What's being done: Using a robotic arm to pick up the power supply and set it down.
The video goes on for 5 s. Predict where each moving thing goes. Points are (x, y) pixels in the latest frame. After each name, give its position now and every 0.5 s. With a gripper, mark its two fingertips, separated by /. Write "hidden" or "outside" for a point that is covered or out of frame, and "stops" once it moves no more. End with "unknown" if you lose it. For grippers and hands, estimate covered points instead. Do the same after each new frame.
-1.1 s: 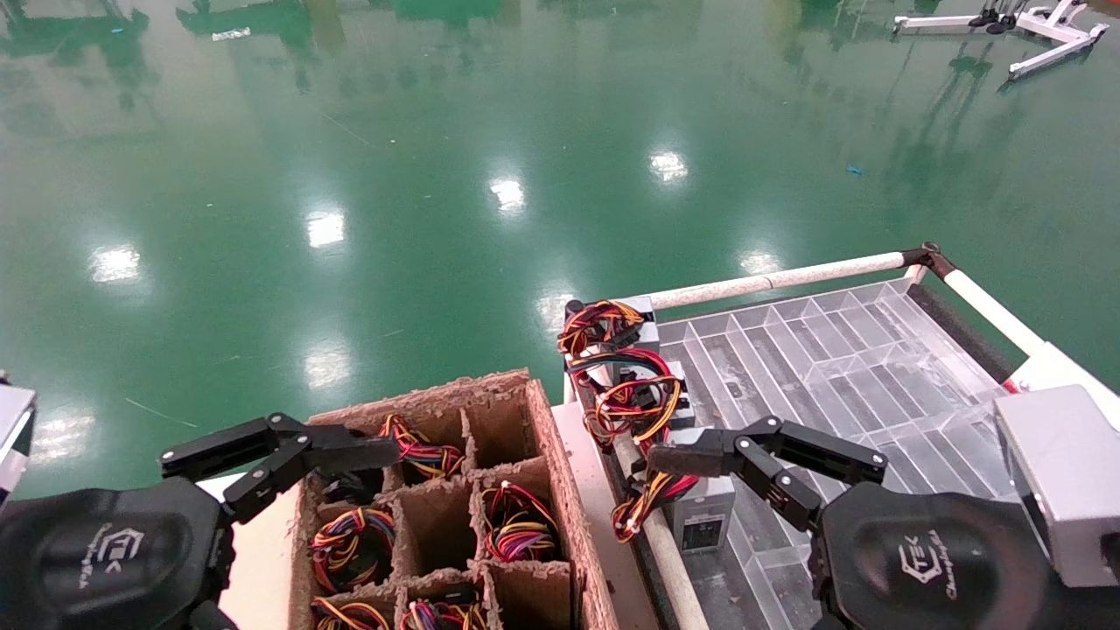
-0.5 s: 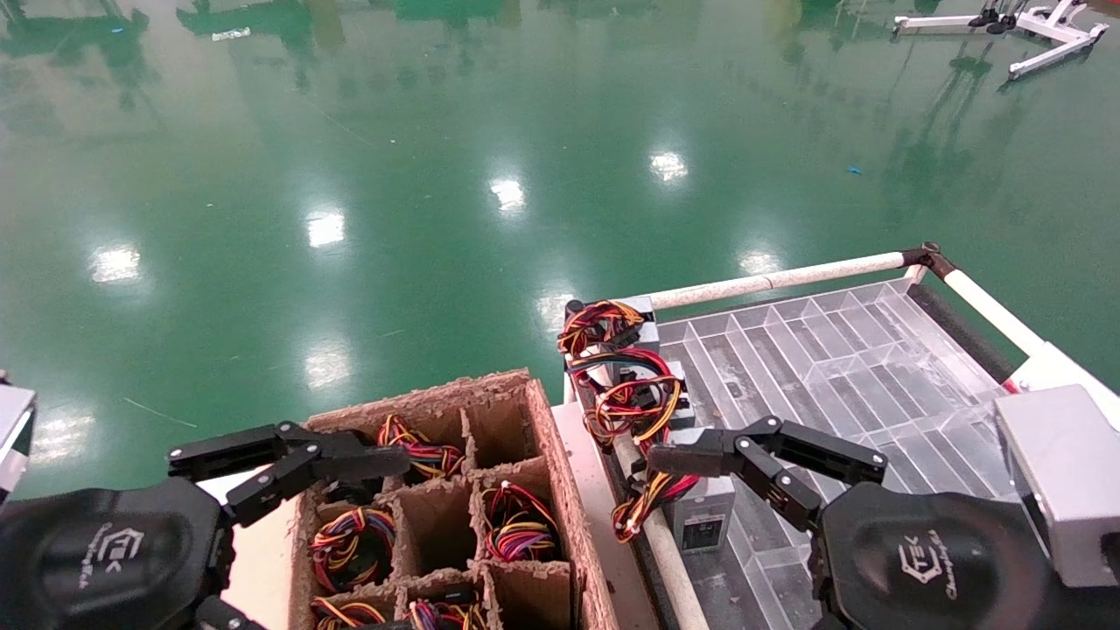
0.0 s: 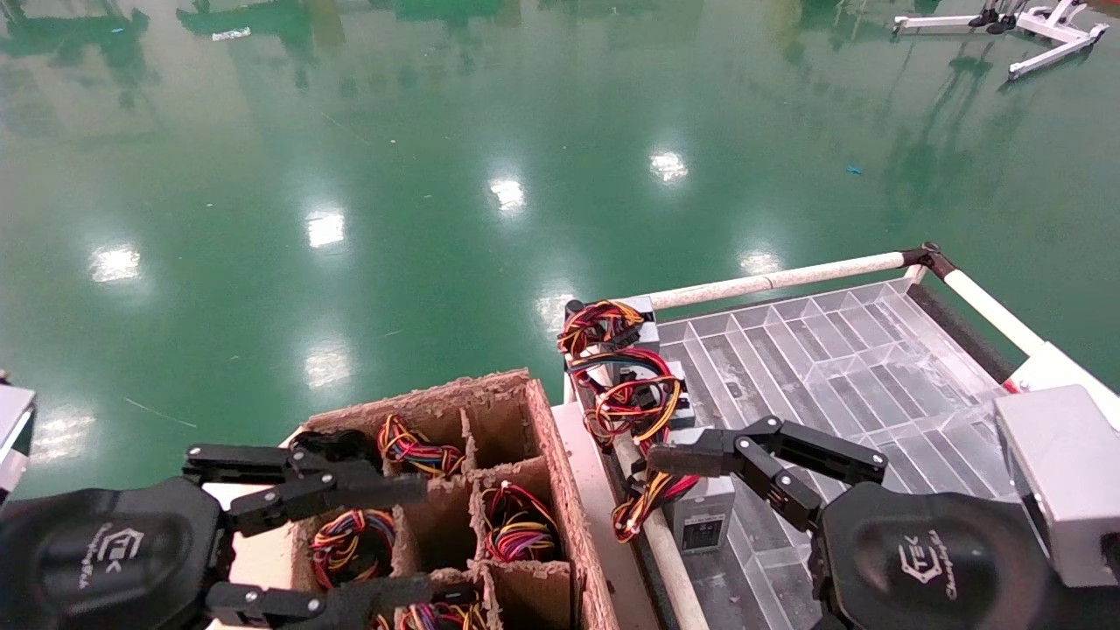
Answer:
grey power supply with coloured wires: (520, 534) (520, 534) (520, 534) (520, 534) (520, 534) (520, 534) (515, 513) (539, 460) (612, 380) (746, 400) (768, 494)
robot's left gripper: (419, 595)/(419, 477) (430, 550)/(430, 511) (431, 535)/(431, 525) (431, 536)/(431, 524) (429, 556)/(428, 506) (415, 604)/(415, 471) outside/(401, 452) outside/(397, 448) stops
robot's right gripper: outside/(661, 500) (619, 622)/(632, 504) (548, 586)/(560, 493) (519, 557)/(528, 480) (511, 549)/(517, 498) (514, 537)/(515, 519) (514, 504)/(515, 499) (514, 387)/(515, 382) (613, 287)/(614, 282) (765, 314)/(766, 309) (791, 421)/(791, 416)

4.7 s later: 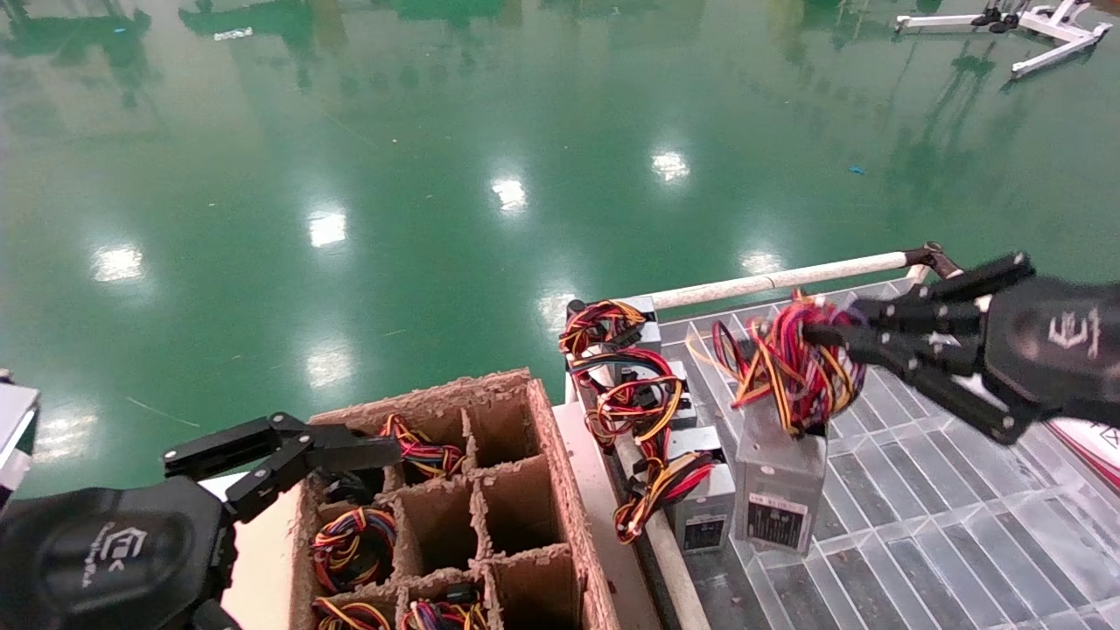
grey power supply with coloured wires: (782, 429) (758, 537) (719, 549) (724, 558) (726, 567) (726, 574) (726, 579) stops
robot's right gripper: (792, 354)/(793, 349) (774, 457)/(774, 452) (732, 494)/(732, 488) (731, 515)/(731, 510) (760, 527)/(760, 522) (761, 534)/(761, 516) (753, 531)/(753, 478) (738, 550)/(739, 455) (712, 577)/(713, 459) (687, 608)/(687, 473) outside/(671, 487)

